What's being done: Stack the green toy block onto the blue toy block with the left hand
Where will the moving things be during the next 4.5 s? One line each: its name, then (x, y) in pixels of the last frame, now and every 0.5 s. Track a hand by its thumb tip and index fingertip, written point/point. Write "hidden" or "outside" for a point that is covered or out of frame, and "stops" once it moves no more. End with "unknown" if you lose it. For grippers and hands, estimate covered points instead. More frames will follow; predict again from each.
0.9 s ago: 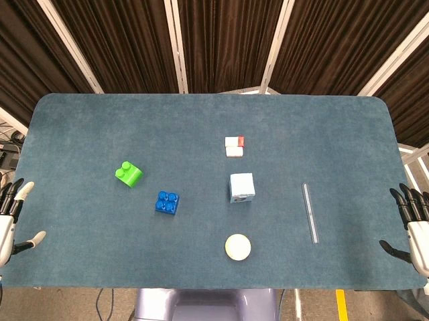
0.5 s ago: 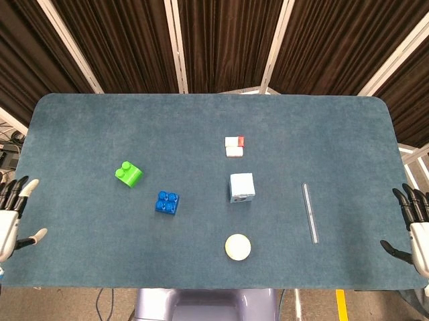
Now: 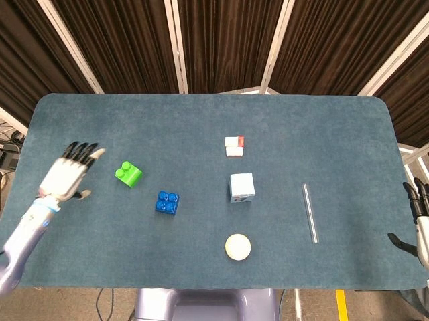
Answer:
green toy block: (129, 174) (129, 174) (131, 177) (141, 182) (146, 187) (156, 196) (162, 197) (165, 199) stops
left hand: (89, 192)/(103, 150) (117, 183)/(135, 147) (127, 188)/(138, 165) (137, 195)/(146, 170) (144, 201)/(151, 175) (153, 209)/(161, 183) (159, 210)/(167, 184) (162, 212)/(170, 187) (165, 213)/(172, 189) (153, 205)/(167, 165)
right hand: (389, 234)/(404, 183) (391, 231)/(407, 181) (392, 230)/(408, 180) (388, 231)/(404, 180) (390, 231)/(408, 179) stops

